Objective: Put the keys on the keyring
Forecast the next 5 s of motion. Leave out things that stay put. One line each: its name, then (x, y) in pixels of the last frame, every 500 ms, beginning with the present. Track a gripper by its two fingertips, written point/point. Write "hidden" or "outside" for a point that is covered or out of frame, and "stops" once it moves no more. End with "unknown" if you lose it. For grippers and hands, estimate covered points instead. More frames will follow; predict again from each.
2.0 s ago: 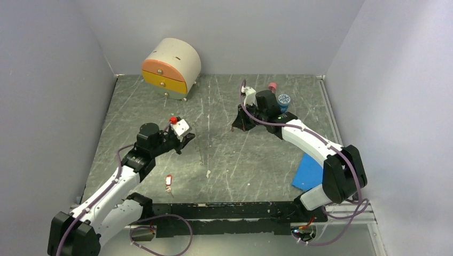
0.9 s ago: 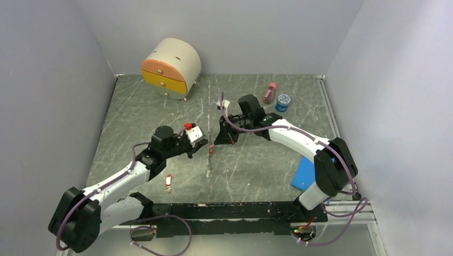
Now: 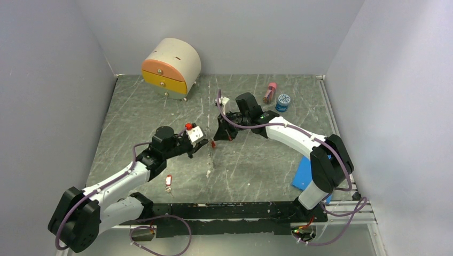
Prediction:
key with red tag: (213, 144) (215, 141) (215, 144) (213, 147) (212, 146) (212, 146) (212, 146) (213, 146) (215, 144) (226, 138) (227, 138)
robot's right gripper: (215, 138)/(215, 138) (216, 137)/(216, 137) (218, 138)/(218, 138) (214, 143)/(214, 143) (213, 142)/(213, 142) (212, 140)/(212, 139) (214, 141)/(214, 141) (214, 141)/(214, 141) (216, 141)/(216, 140) (225, 137)/(230, 134) (221, 133)/(228, 131)

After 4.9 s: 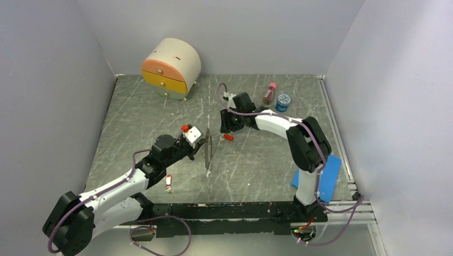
key with red tag: (227, 138) (225, 142) (224, 146) (224, 146) (224, 146) (224, 146) (223, 146) (220, 143) (215, 150) (210, 146) (210, 144)
robot's right gripper: (221, 132)/(227, 130) (221, 137)/(225, 136) (224, 139)/(224, 139) (222, 142)/(227, 140) (223, 142)/(224, 142) (222, 141)/(223, 141) (225, 140)/(225, 140) (221, 140)/(221, 140) (213, 148)/(213, 147) (210, 141)/(210, 141) (210, 139)/(210, 139)

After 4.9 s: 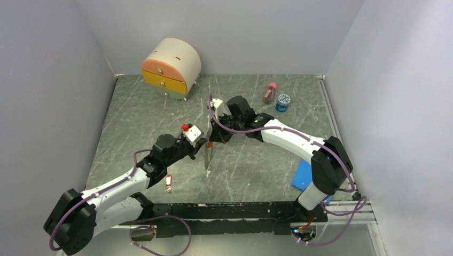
large flat metal keyring: (208, 149) (210, 149) (211, 150) (211, 150) (212, 150) (214, 131) (222, 129) (222, 129) (213, 132) (210, 133) (208, 133)
key with red tag: (210, 144) (212, 144) (211, 144) (212, 145) (213, 146) (216, 151) (227, 138) (241, 124) (227, 144) (231, 149) (234, 147)
robot's left gripper: (206, 140)/(206, 140) (206, 140)/(206, 140) (207, 140)/(207, 140) (207, 140)/(207, 140) (207, 140)/(207, 140) (206, 141)/(206, 141) (191, 132)/(208, 140) (187, 133)/(203, 132) (185, 131)/(202, 130) (194, 126)/(207, 132) (213, 115)/(219, 119)
robot's right gripper: (210, 139)/(210, 139) (212, 139)/(213, 139) (212, 139)/(212, 139) (212, 139)/(212, 139) (213, 140)/(213, 140) (216, 146)/(216, 146) (229, 136)/(229, 136) (248, 112)/(248, 112) (227, 139)/(227, 139) (232, 148)/(232, 148) (238, 145)/(238, 145)

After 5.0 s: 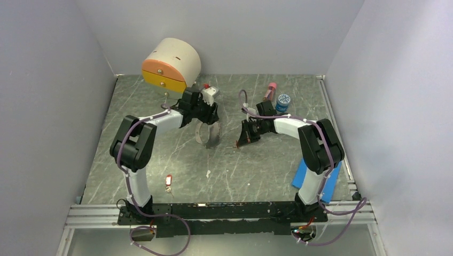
large flat metal keyring: (208, 133) (209, 134) (209, 134) (208, 133) (211, 133) (214, 139) (209, 149) (209, 152) (208, 157) stops
key with red tag: (234, 146) (236, 146) (237, 146) (238, 145) (240, 138) (233, 133) (226, 137) (224, 140) (223, 142) (221, 144) (220, 145)
robot's left gripper: (213, 115)/(219, 120) (218, 121)/(223, 125) (221, 122)/(221, 122) (221, 124)/(221, 124) (216, 122)/(216, 122) (213, 128)/(213, 128) (205, 136)/(205, 136) (211, 138)/(211, 138) (209, 148)/(209, 148) stops
robot's right gripper: (238, 145)/(238, 145) (239, 145)/(239, 145) (240, 144)/(240, 144) (241, 144)/(241, 144) (239, 134)/(239, 134) (234, 128)/(234, 128) (226, 134)/(226, 134) (225, 137)/(225, 137) (223, 140)/(223, 140) (222, 142)/(222, 142) (221, 143)/(221, 142)

